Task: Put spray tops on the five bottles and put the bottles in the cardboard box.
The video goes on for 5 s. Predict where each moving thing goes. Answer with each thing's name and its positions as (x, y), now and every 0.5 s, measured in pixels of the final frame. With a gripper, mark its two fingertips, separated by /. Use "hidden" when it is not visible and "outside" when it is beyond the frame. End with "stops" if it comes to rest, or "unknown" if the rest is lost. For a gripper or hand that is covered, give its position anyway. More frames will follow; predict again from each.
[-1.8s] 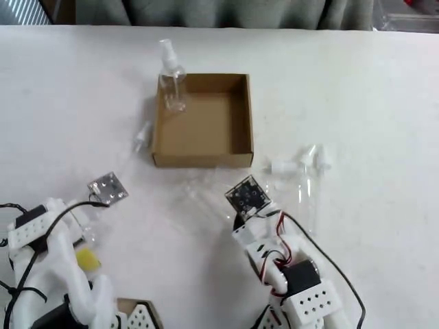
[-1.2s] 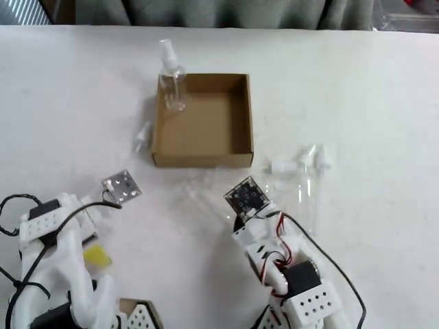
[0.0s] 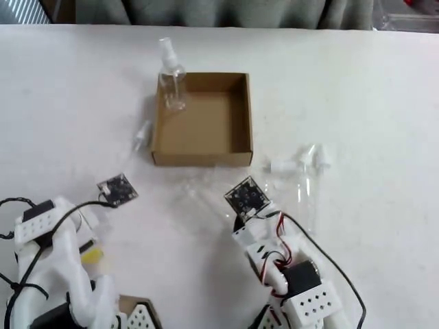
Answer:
clear plastic bottle: (88, 247) (79, 239) (63, 232) (47, 225) (37, 223) (31, 223) (24, 223) (24, 223) (25, 223) (25, 223) (33, 220)
left gripper: (75, 231)/(104, 254) (62, 217)/(91, 245) (42, 209)/(72, 231) (23, 202)/(53, 217) (12, 201)/(42, 212) (8, 202)/(38, 213) (3, 204)/(33, 215) (3, 204)/(34, 215) (4, 205)/(35, 216) (5, 205)/(35, 216) (13, 201)/(45, 212)
right gripper: (237, 215)/(243, 210) (237, 215)/(243, 210) (226, 201)/(231, 197) (214, 187)/(219, 184) (191, 170)/(197, 166) (160, 151)/(168, 145) (129, 132)/(139, 123) (134, 147)/(151, 135) (142, 159)/(160, 147) (153, 175)/(170, 164) (204, 173)/(217, 166)

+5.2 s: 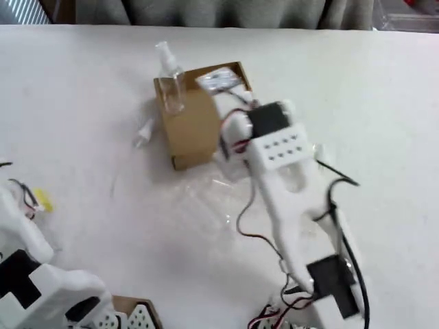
clear plastic bottle: (38, 217) (69, 199) (93, 185) (94, 188) (95, 188) (95, 188) (118, 179) (156, 166) (169, 161) (166, 165) (165, 168)
white spray top with tube: (322, 163) (322, 163) (322, 163) hidden hidden hidden hidden (339, 144) (299, 106) (224, 68) (166, 58)
left gripper: (19, 199)/(51, 209) (50, 186)/(85, 192) (74, 176)/(113, 179) (75, 178)/(115, 181) (75, 179)/(115, 182) (76, 179)/(116, 182) (100, 160)/(138, 165) (145, 138)/(184, 150) (160, 133)/(202, 145) (154, 138)/(199, 147) (153, 143)/(197, 151)
right gripper: (233, 167)/(246, 162) (287, 174)/(300, 173) (327, 177)/(342, 179) (317, 165)/(334, 167) (314, 159)/(331, 161) (316, 158)/(330, 160) (327, 145)/(340, 147) (333, 130)/(347, 132) (290, 90)/(310, 90) (207, 52)/(235, 46) (146, 48)/(176, 33)

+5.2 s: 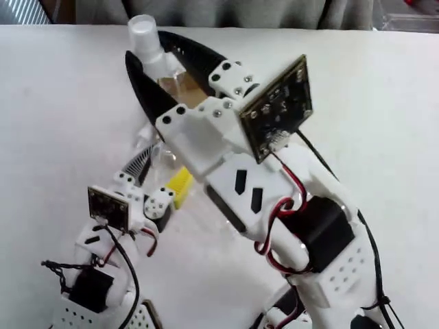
white spray top with tube: (150, 58) (159, 68) (172, 65) (181, 63) (176, 66) (174, 69) (173, 72) (169, 76) (165, 82) (163, 99) (167, 119)
right gripper: (128, 51)/(158, 33) (139, 62)/(168, 45) (154, 57)/(183, 44) (165, 53)/(194, 42) (159, 57)/(188, 46) (157, 61)/(185, 50) (155, 64)/(183, 52) (151, 69)/(178, 55) (147, 76)/(172, 62) (146, 92)/(170, 81) (153, 115)/(176, 105)

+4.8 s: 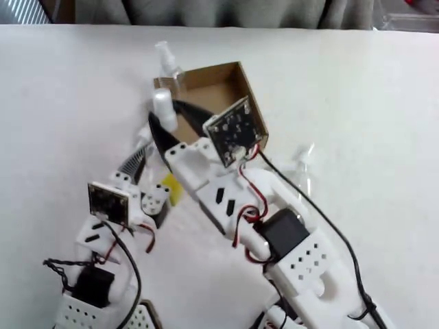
cardboard box: (209, 114) (209, 114) (209, 114) (209, 114) (209, 114) (209, 114) (209, 114) (208, 114) (209, 119) (211, 124) (212, 127)
small capped spray bottle: (171, 80) (171, 80) (171, 80) (171, 80) (171, 80) (171, 80) (171, 80) (170, 78) (173, 80) (176, 82) (179, 84)
white spray top with tube: (165, 116) (169, 123) (160, 132) (161, 132) (161, 132) (161, 132) (161, 132) (161, 132) (161, 132) (155, 130) (155, 130)
white spray top with tube: (280, 167) (280, 167) hidden hidden hidden (280, 167) hidden (284, 167) (288, 168) (293, 169) (294, 170)
right gripper: (151, 112)/(174, 102) (156, 118)/(180, 108) (169, 119)/(196, 102) (227, 95)/(233, 92) (251, 97)/(260, 95) (257, 109)/(268, 107) (251, 123)/(267, 120) (250, 134)/(265, 130) (250, 141)/(263, 137) (250, 146)/(262, 143) (250, 149)/(262, 146)

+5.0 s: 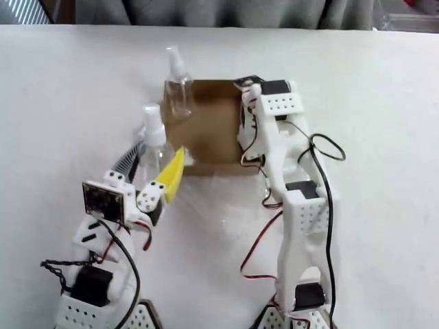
clear plastic bottle: (156, 167) (156, 167) (152, 165) (149, 163) (145, 162) (138, 157) (139, 141) (147, 123) (150, 127) (152, 130) (154, 134)
white spray top with tube: (155, 130) (155, 130) (151, 129) (146, 127) (142, 126) (131, 122) (129, 101) (134, 76) (137, 78) (140, 80) (143, 84)
left gripper: (142, 141)/(183, 147) (142, 141)/(183, 147) (138, 139)/(179, 144) (135, 137)/(176, 142) (131, 134)/(172, 139) (122, 129)/(164, 131) (123, 114)/(164, 114) (133, 99)/(170, 97) (136, 102)/(174, 100) (139, 105)/(178, 103) (139, 108)/(178, 108)
right gripper: (250, 149)/(262, 146) (250, 151)/(263, 147) (253, 152)/(266, 149) (257, 154)/(270, 151) (261, 156)/(274, 153) (282, 190)/(293, 188) (273, 204)/(282, 201) (238, 201)/(246, 197) (198, 200)/(205, 195) (157, 198)/(163, 193) (147, 190)/(156, 181)

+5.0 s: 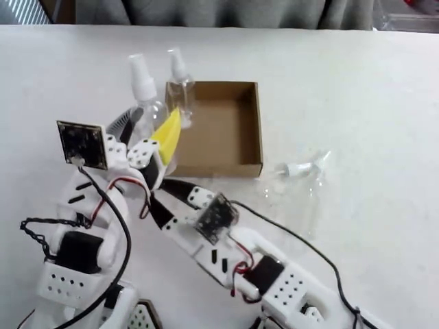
clear plastic bottle: (154, 134) (146, 149) (145, 147) (147, 149) (150, 152) (153, 155) (151, 137) (163, 122) (175, 107) (178, 111) (181, 120)
white spray top with tube: (143, 84) (136, 100) (134, 99) (137, 104) (139, 109) (141, 114) (138, 95) (152, 81) (165, 67) (173, 75) (176, 86)
left gripper: (139, 108)/(178, 108) (132, 122)/(174, 125) (127, 121)/(171, 120) (130, 123)/(174, 123) (132, 125)/(177, 126) (135, 127)/(180, 130) (134, 113)/(176, 112) (148, 98)/(186, 98) (161, 83)/(196, 84) (166, 88)/(201, 88) (168, 97)/(202, 96)
right gripper: (147, 190)/(156, 181) (154, 183)/(167, 171) (156, 188)/(164, 181) (156, 188)/(165, 180) (155, 189)/(166, 179) (155, 189)/(167, 178) (182, 191)/(187, 187) (230, 194)/(236, 192) (279, 197)/(286, 198) (289, 197)/(296, 199) (289, 197)/(296, 199)

